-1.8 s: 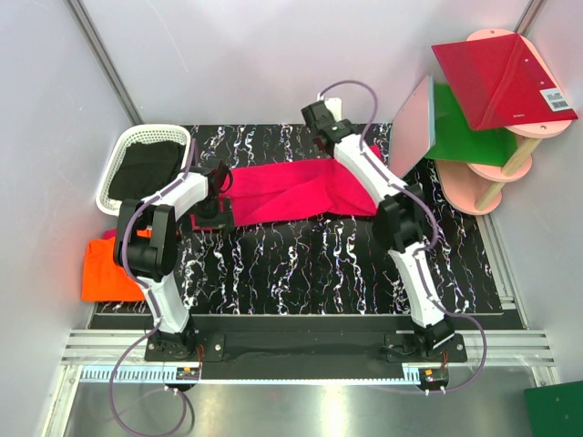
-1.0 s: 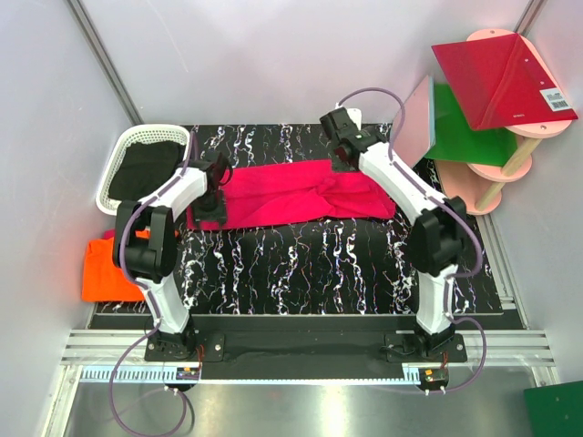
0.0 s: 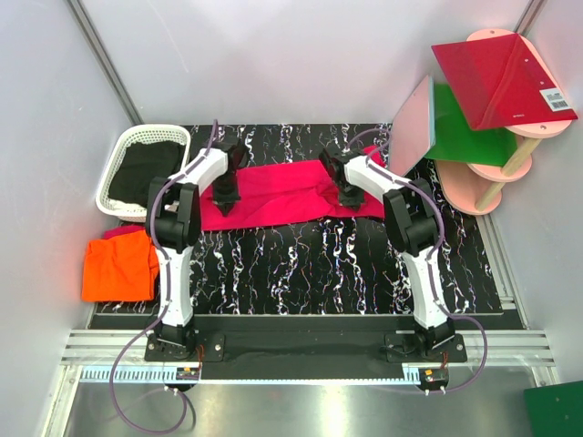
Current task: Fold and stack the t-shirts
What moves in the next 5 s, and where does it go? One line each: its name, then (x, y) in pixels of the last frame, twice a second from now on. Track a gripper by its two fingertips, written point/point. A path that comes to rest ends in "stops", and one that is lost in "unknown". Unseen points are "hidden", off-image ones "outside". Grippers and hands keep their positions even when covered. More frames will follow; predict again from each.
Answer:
crimson t-shirt: (296, 192) (268, 204) (272, 214) (272, 214) (272, 214) (276, 217) (285, 223) (309, 226) stops
robot's left gripper: (225, 214)/(225, 214) (232, 260)/(232, 260) (274, 248)/(274, 248) (217, 216)/(218, 216) (198, 228)/(198, 228) (199, 227)/(199, 227) (199, 228)/(199, 228) (201, 231)/(201, 231) (230, 222)/(250, 223) (263, 265)/(288, 276) (269, 282)/(286, 289)
robot's right gripper: (359, 209)/(359, 209) (346, 181)/(346, 181) (344, 174)/(344, 174) (322, 176)/(322, 176) (285, 239)/(285, 239) (279, 262)/(279, 262) (301, 284)/(301, 284) (349, 267)/(349, 267) (340, 202)/(340, 202) (327, 243)/(351, 243) (329, 265)/(352, 267)

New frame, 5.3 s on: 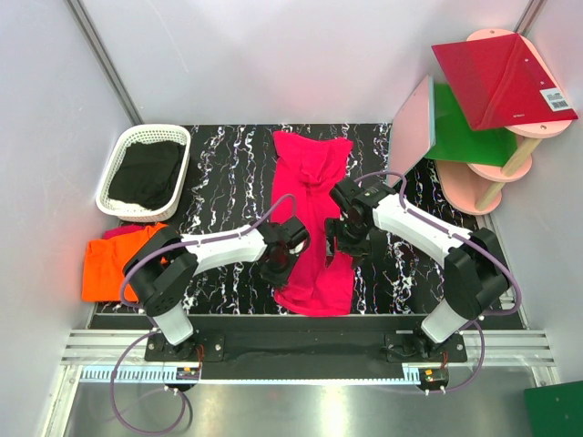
robot's left gripper: (280, 289)/(282, 290) (264, 301)/(284, 308) (254, 296)/(278, 305) (280, 194)/(280, 194) (264, 195)/(264, 195) (264, 202)/(266, 202) (292, 237)/(318, 243) (295, 283)/(313, 287) (317, 293)/(333, 300) (308, 297)/(325, 303) (300, 289)/(318, 295)
robot's right gripper: (328, 265)/(351, 267) (326, 267)/(349, 269) (327, 257)/(350, 258) (332, 174)/(332, 174) (330, 173)/(330, 173) (336, 155)/(336, 155) (346, 131)/(350, 132) (362, 177)/(366, 179) (364, 197)/(368, 199) (362, 201)/(366, 203) (359, 204)/(362, 206)

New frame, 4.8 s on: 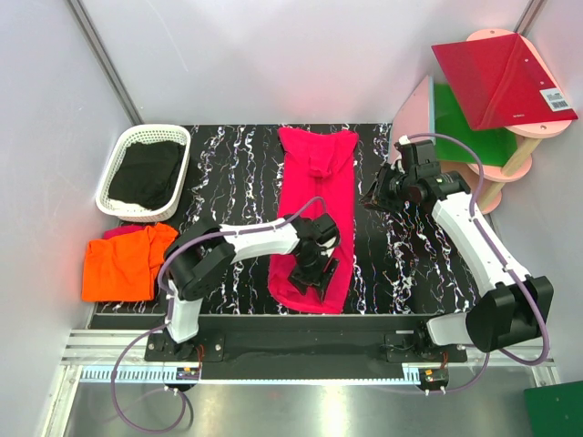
crimson t-shirt: (314, 220) (312, 219) (310, 223) (307, 227) (307, 228) (307, 228) (307, 228) (307, 228) (307, 228) (306, 227) (302, 231)
robot's left gripper: (305, 293)/(323, 299) (308, 288)/(308, 288) (299, 284)/(299, 284) (274, 295)/(303, 305) (287, 296)/(297, 300) (289, 297)/(295, 299) (286, 298)/(288, 299) (277, 297)/(294, 304) (288, 300)/(288, 300) (282, 304)/(282, 304) (268, 315)/(282, 321)
robot's right gripper: (360, 203)/(364, 205) (357, 205)/(361, 207) (355, 209)/(358, 211) (352, 211)/(356, 213) (350, 214)/(354, 216) (349, 215)/(353, 217) (349, 215)/(353, 217) (347, 217)/(350, 218) (346, 218)/(350, 220) (345, 219)/(349, 221) (343, 222)/(347, 224)

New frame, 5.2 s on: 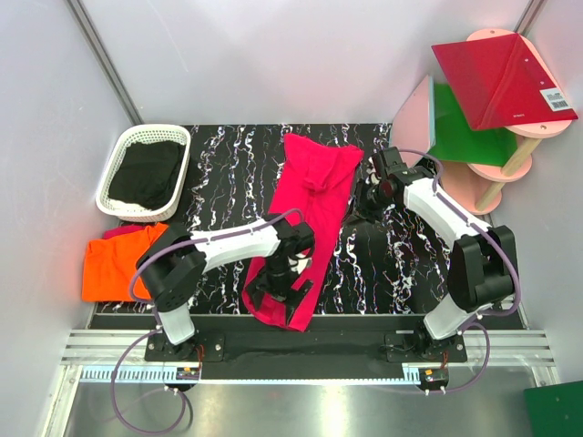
robot's left gripper: (260, 310)/(288, 323) (270, 226)/(270, 226) (266, 210)/(266, 210) (271, 202)/(271, 202) (286, 207)/(286, 207) (287, 205)/(289, 205) (280, 213)/(282, 212) (282, 212)/(285, 212) (282, 212)/(286, 212) (265, 210)/(294, 210) (235, 247)/(264, 243)
robot's right gripper: (343, 222)/(347, 224) (336, 177)/(336, 177) (336, 172)/(336, 172) (346, 164)/(346, 164) (349, 162)/(349, 162) (350, 148)/(350, 148) (344, 141)/(344, 141) (342, 173)/(342, 173) (331, 173)/(331, 173) (332, 172)/(332, 172) (328, 178)/(348, 189)

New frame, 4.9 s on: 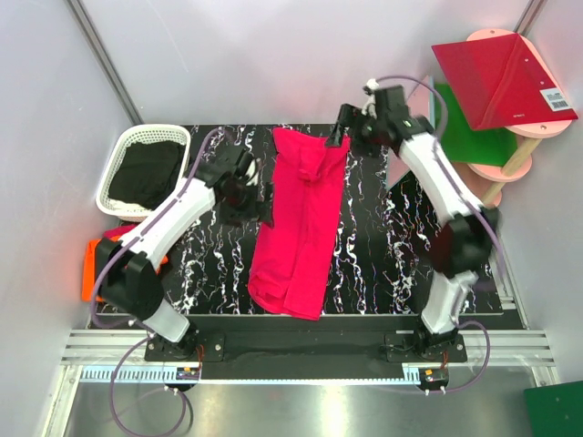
robot's left gripper: (243, 225)/(273, 225) (234, 282)/(261, 275) (244, 296)/(269, 287) (261, 299)/(261, 299) (255, 301)/(272, 294) (242, 293)/(260, 288) (238, 290)/(257, 286) (239, 289)/(256, 286) (253, 286)/(253, 286) stops
robot's right gripper: (327, 147)/(351, 154) (335, 268)/(352, 290) (325, 282)/(342, 303) (314, 286)/(322, 293) (321, 302)/(332, 311) (319, 302)/(328, 310) (305, 292)/(314, 299) (320, 309)/(332, 316) (315, 309)/(315, 309) (316, 311)/(328, 316) (309, 309)/(327, 316)

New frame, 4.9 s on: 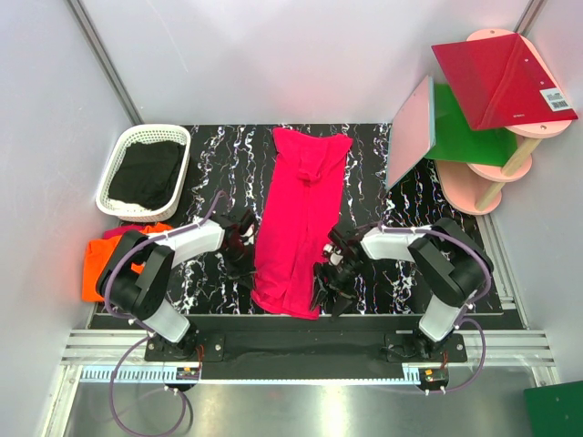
robot's left gripper: (255, 288)/(255, 288) (255, 288)/(255, 288) (257, 290)/(257, 290) (262, 294)/(262, 294) stops
robot's right gripper: (312, 311)/(332, 319) (310, 317)/(325, 321) (324, 322)/(335, 324) (334, 289)/(347, 293) (308, 285)/(318, 294) (333, 306)/(343, 318) (316, 309)/(327, 321) (334, 316)/(343, 326) (324, 308)/(335, 317) (313, 313)/(325, 320) (309, 314)/(309, 314)

